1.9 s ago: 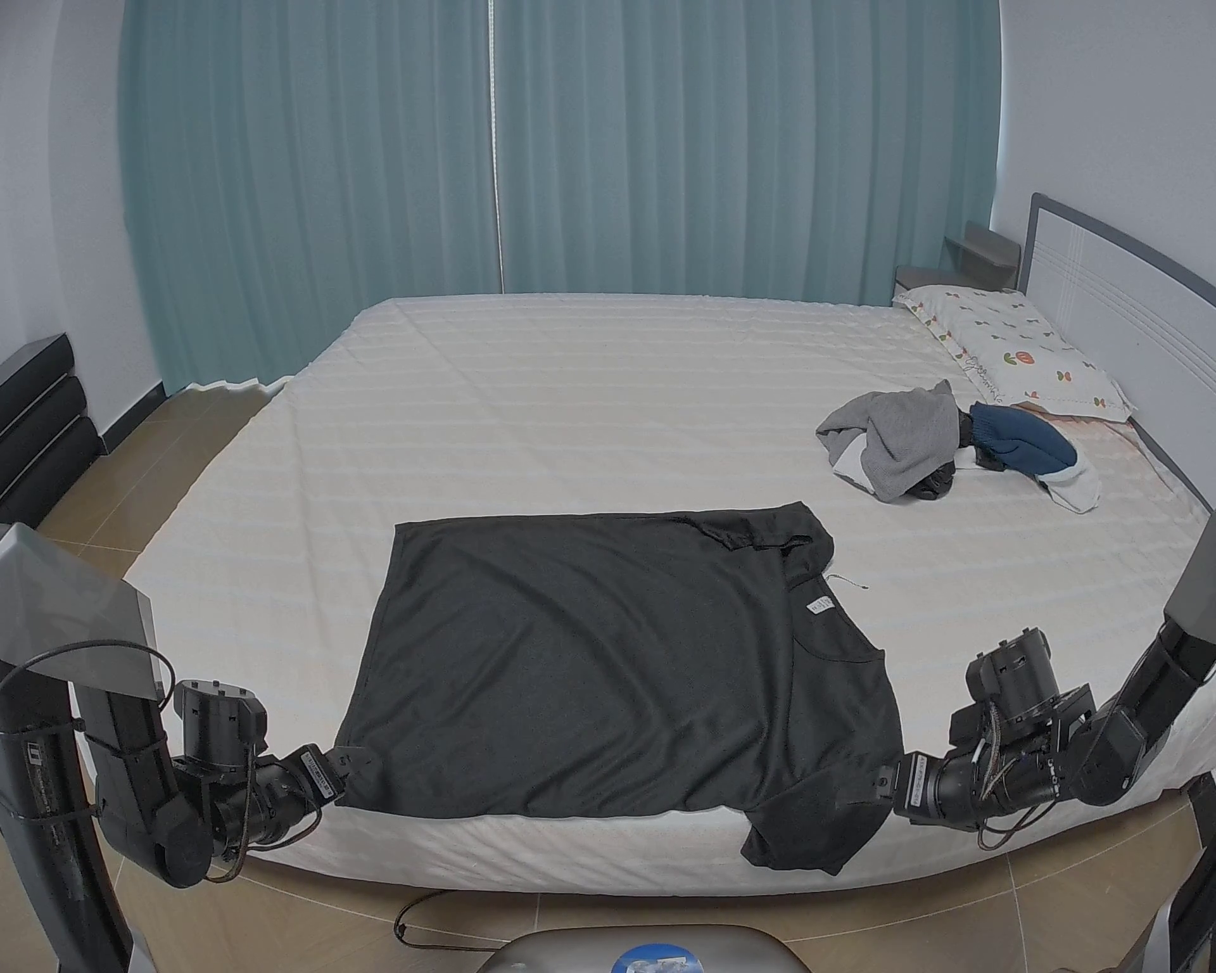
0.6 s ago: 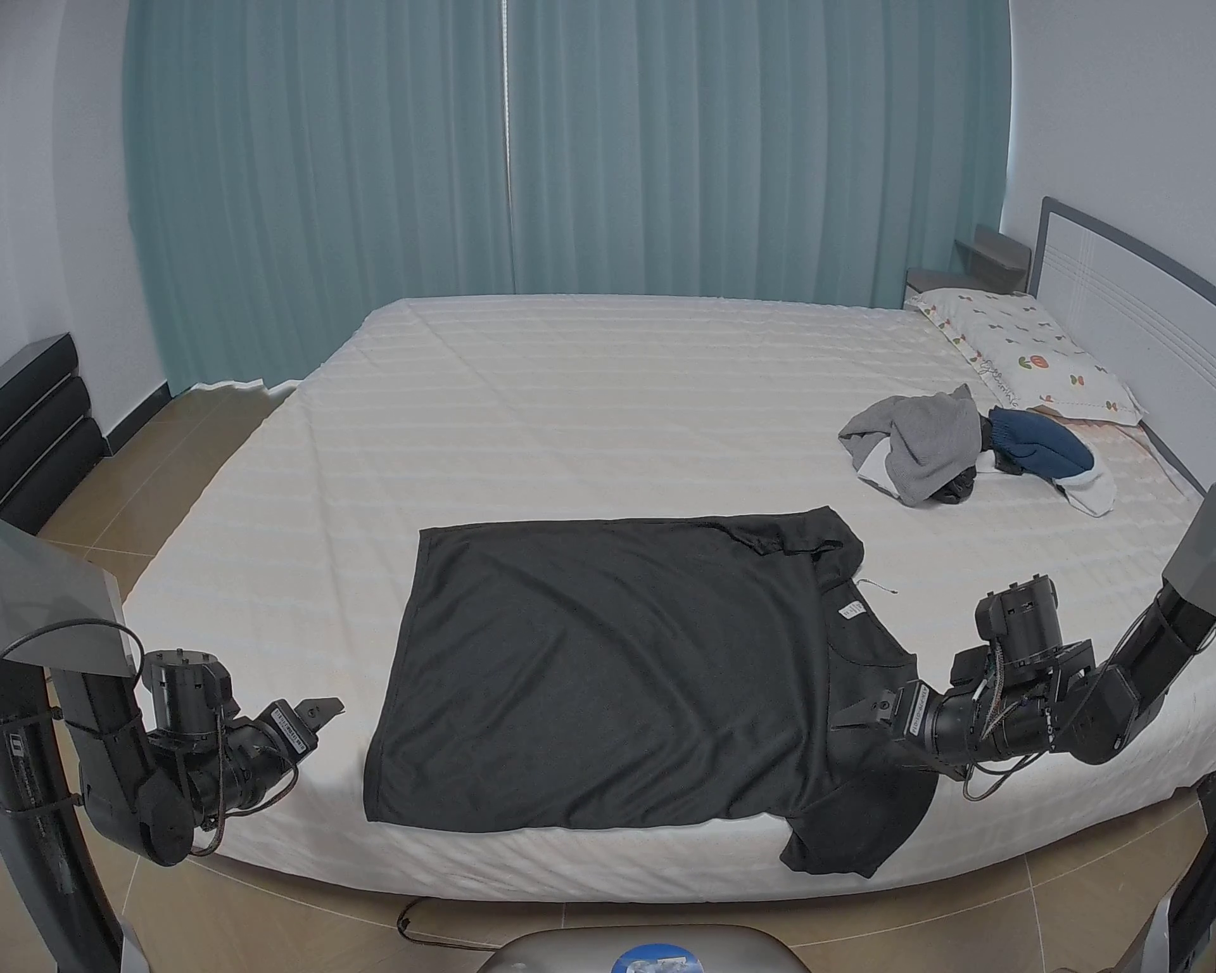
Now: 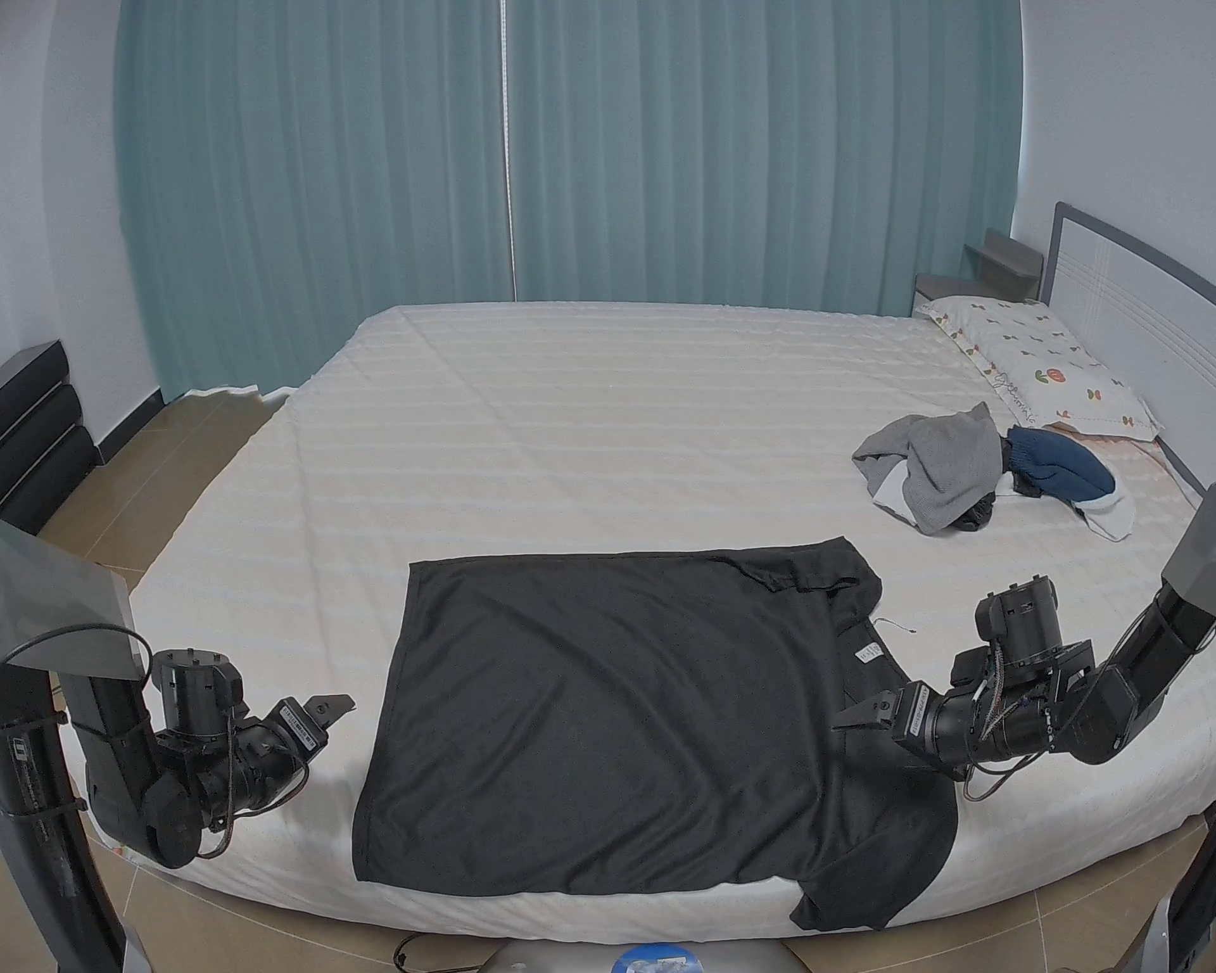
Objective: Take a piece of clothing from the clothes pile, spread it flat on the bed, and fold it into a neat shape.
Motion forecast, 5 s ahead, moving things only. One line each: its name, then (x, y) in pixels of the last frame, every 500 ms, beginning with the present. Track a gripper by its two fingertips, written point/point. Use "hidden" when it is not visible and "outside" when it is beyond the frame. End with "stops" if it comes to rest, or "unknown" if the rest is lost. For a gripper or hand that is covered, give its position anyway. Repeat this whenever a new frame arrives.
black T-shirt: (667, 728) (635, 735) (616, 742) (616, 743) (616, 743) (615, 742) (614, 742) (613, 740) stops
robot's left gripper: (303, 756)/(354, 705) (313, 754)/(365, 703) (311, 686)/(360, 632) (324, 575)/(369, 520) (349, 576)/(391, 524) (359, 586)/(401, 538) (376, 555)/(379, 553) (362, 531)/(364, 528) (353, 517)/(355, 514) (354, 521)/(355, 519) (341, 518)/(343, 515)
robot's right gripper: (838, 714)/(899, 753) (839, 715)/(900, 754) (837, 703)/(896, 745) (835, 706)/(892, 750) (833, 709)/(890, 753) (832, 712)/(888, 756) (837, 688)/(890, 735) (821, 608)/(873, 654) (802, 578)/(857, 610) (820, 564)/(824, 567) (822, 531)/(825, 533)

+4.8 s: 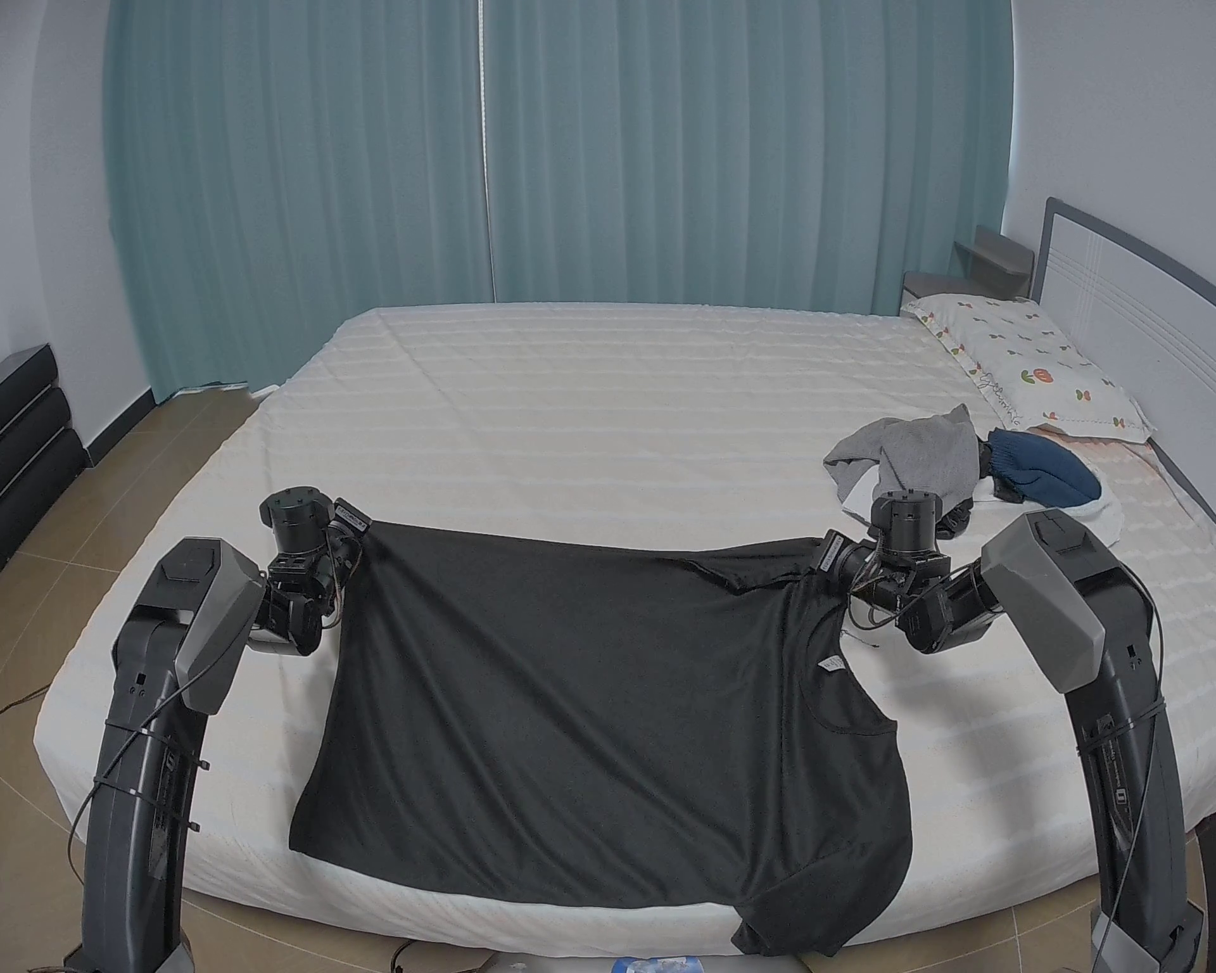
robot's left gripper: (345, 518)/(347, 515) (344, 533)/(346, 531) (328, 558)/(366, 509) (326, 587)/(358, 533) (325, 584)/(350, 523) (325, 580)/(350, 519) (324, 579)/(350, 518) (324, 579)/(349, 518) (329, 550)/(354, 490) (336, 556)/(365, 500) (345, 562)/(376, 508)
robot's right gripper: (823, 540)/(827, 543) (809, 536)/(827, 546) (807, 494)/(859, 527) (780, 490)/(830, 533) (737, 524)/(786, 573) (731, 498)/(773, 545) (755, 429)/(795, 473) (784, 486)/(827, 530) (805, 515)/(850, 560) (807, 546)/(854, 589) (816, 563)/(863, 603)

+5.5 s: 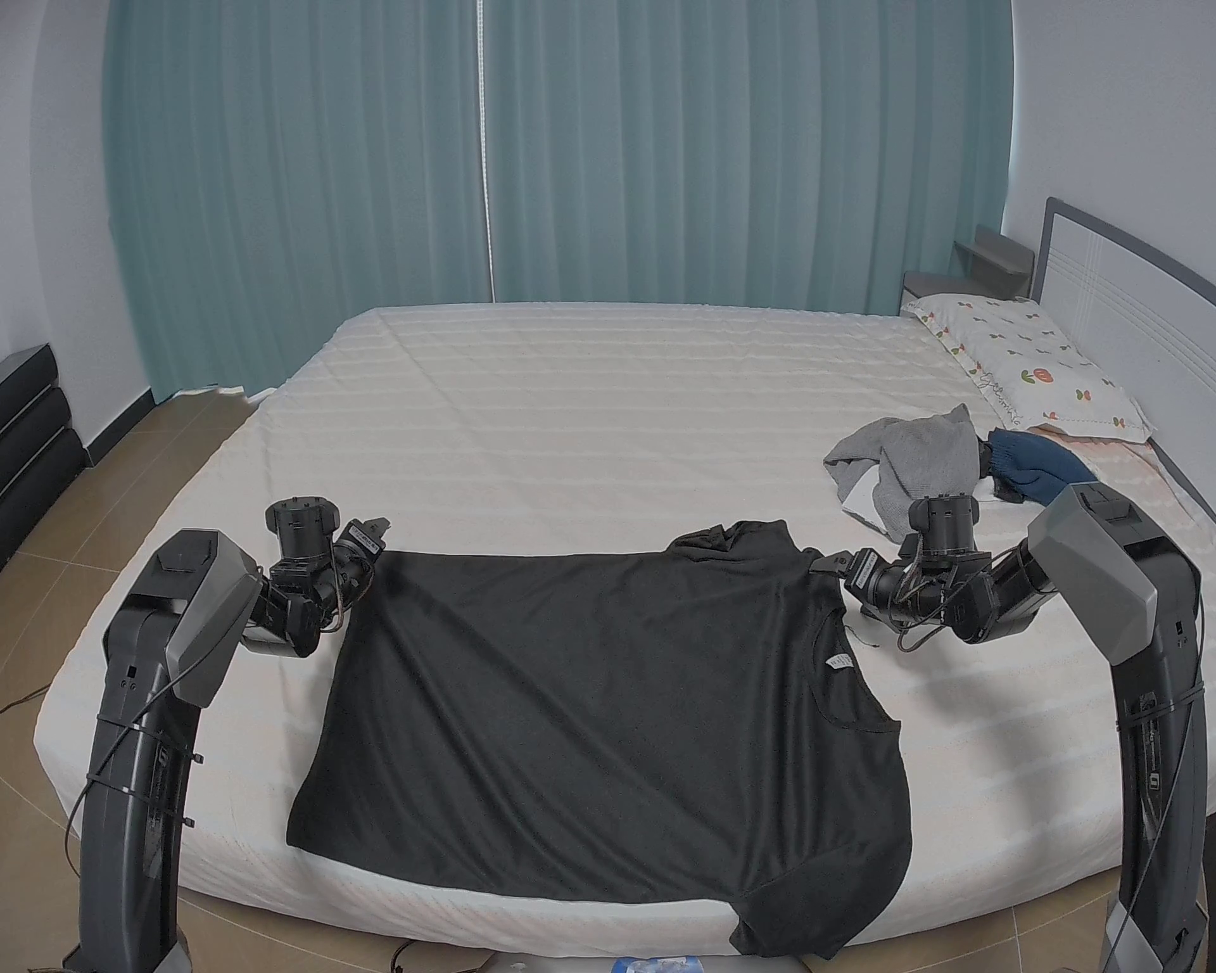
black T-shirt: (612, 730) (610, 727) (607, 722) (608, 723) (612, 726) (612, 726) (612, 725) (612, 704) (614, 688) stops
robot's left gripper: (360, 560)/(382, 529) (349, 526)/(351, 523) (330, 518)/(332, 515) (317, 514)/(319, 511) (311, 514)/(312, 511) (308, 529)/(310, 526) (307, 600)/(308, 597) (304, 720)/(306, 717) (292, 784)/(323, 737) (297, 788)/(345, 735) (314, 786)/(362, 737)
robot's right gripper: (817, 560)/(864, 600) (819, 543)/(863, 585) (805, 555)/(851, 596) (800, 556)/(847, 596) (796, 547)/(843, 587) (819, 553)/(866, 596) (854, 590)/(901, 640) (887, 658)/(929, 709) (890, 686)/(931, 737) (883, 691)/(925, 742) (880, 696)/(923, 746)

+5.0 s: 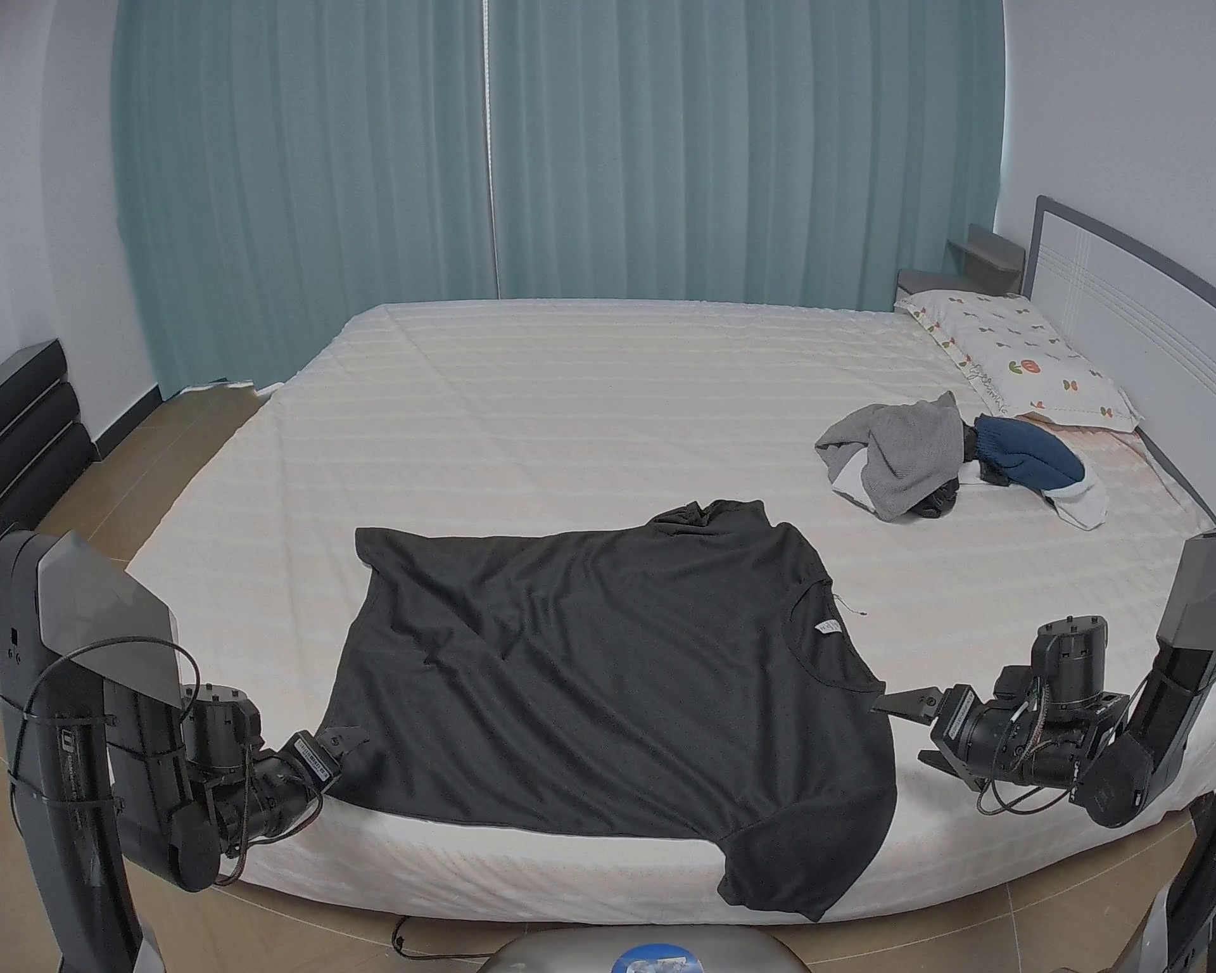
robot's left gripper: (314, 786)/(363, 736) (310, 794)/(314, 792) (281, 805)/(284, 803) (289, 851)/(293, 849) (290, 838)/(294, 836) (292, 842)/(295, 841) (291, 846)/(295, 845) (286, 813)/(290, 811) (280, 786)/(283, 784) stops
robot's right gripper: (880, 696)/(923, 746) (877, 713)/(922, 760) (870, 741)/(920, 781) (847, 744)/(899, 780) (832, 730)/(883, 761) (895, 761)/(898, 763) (914, 776)/(917, 777) (914, 747)/(917, 748) (887, 684)/(890, 686) (857, 695)/(907, 723) (815, 766)/(870, 781)

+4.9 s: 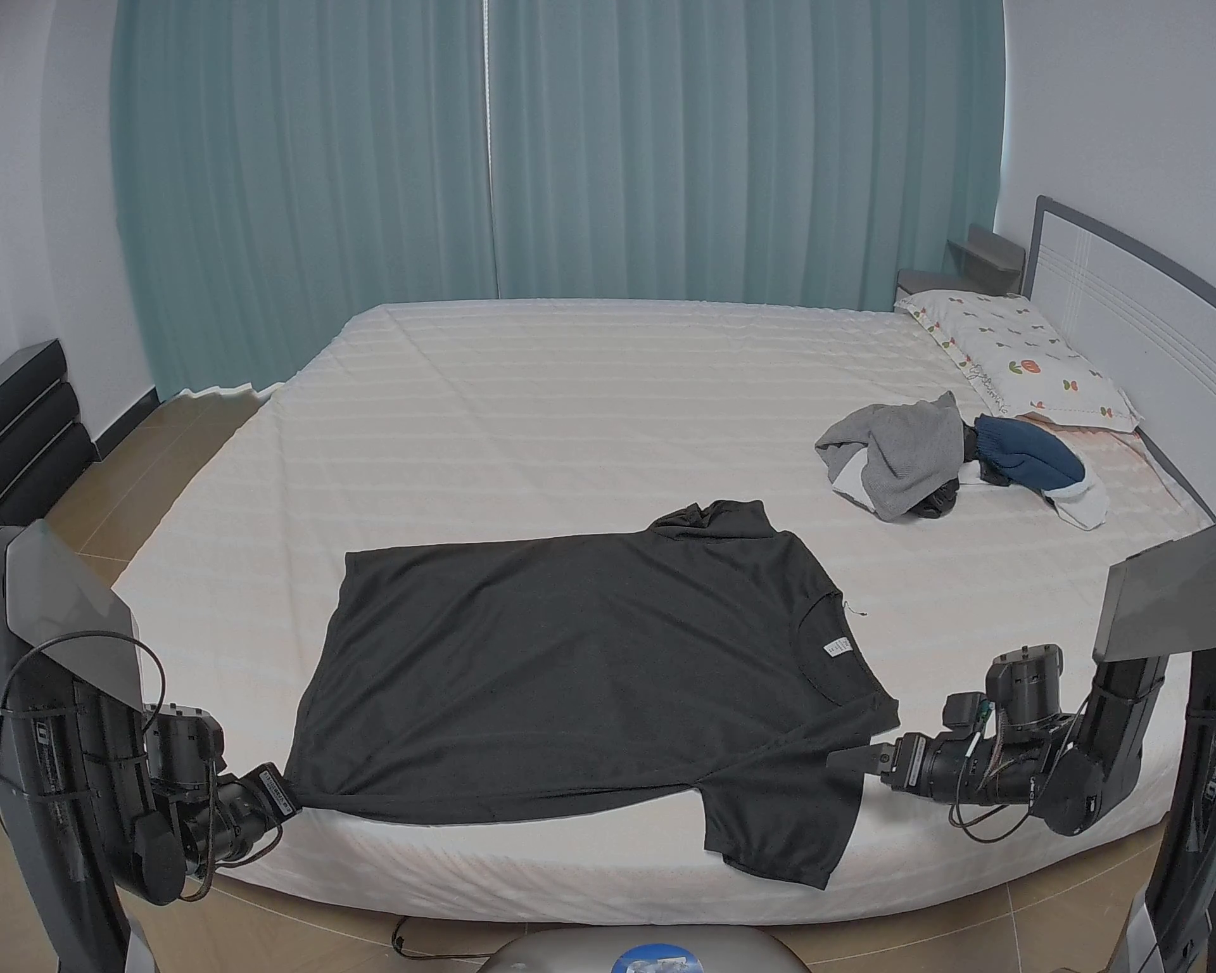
black T-shirt: (608, 680) (609, 681) (610, 685) (612, 695) (612, 703) (606, 724) (604, 741) (606, 743) (606, 704) (606, 694) (606, 694)
robot's left gripper: (283, 794)/(286, 792) (283, 794)/(287, 792) (283, 794)/(286, 792) (270, 802)/(274, 801) (263, 813)/(266, 812) (257, 849)/(262, 848) (255, 873)/(260, 873) (248, 862)/(253, 862) (237, 766)/(241, 764) stops
robot's right gripper: (826, 755)/(879, 771) (818, 784)/(851, 791) (858, 800)/(861, 801) (891, 824)/(894, 824) (900, 865)/(903, 865) (908, 879)/(911, 879) (912, 897)/(915, 896) (920, 891)/(923, 891) (917, 782)/(920, 783) (927, 761)/(930, 761) (935, 773)/(938, 774)

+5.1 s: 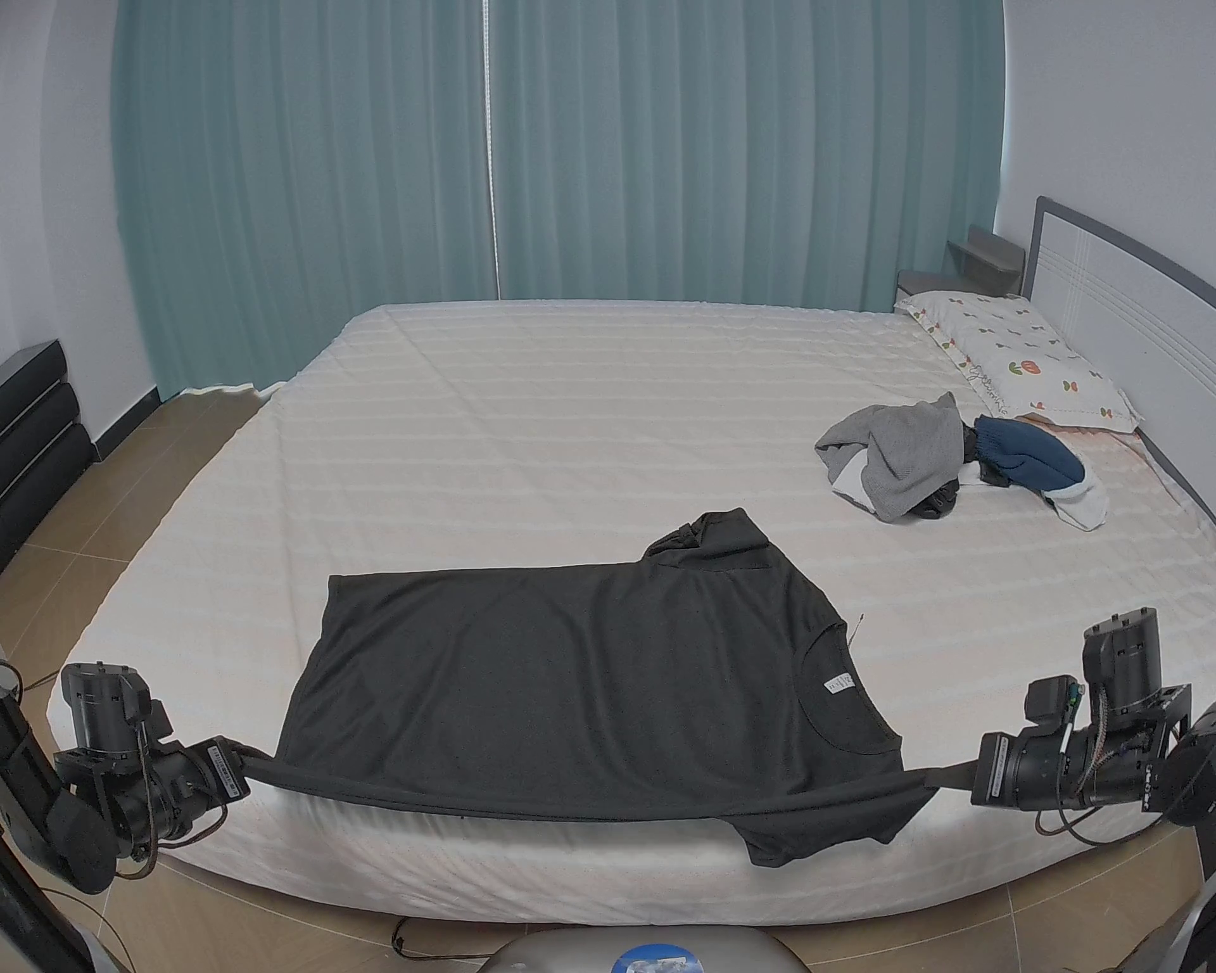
robot's left gripper: (231, 757)/(235, 755) (248, 717)/(252, 715) (259, 717)/(264, 715) (251, 737)/(256, 736) (248, 749)/(252, 748) (255, 713)/(259, 712) (272, 701)/(276, 699) (284, 697)/(288, 696) (285, 700)/(306, 692) (259, 703)/(322, 671) (270, 707)/(306, 641)
robot's right gripper: (930, 759)/(933, 759) (889, 707)/(892, 708) (879, 671)/(882, 672) (905, 677)/(908, 679) (921, 700)/(924, 701) (899, 674)/(902, 675) (870, 660)/(874, 661) (851, 662)/(855, 664) (830, 657)/(849, 665) (819, 634)/(873, 682) (795, 696)/(852, 754)

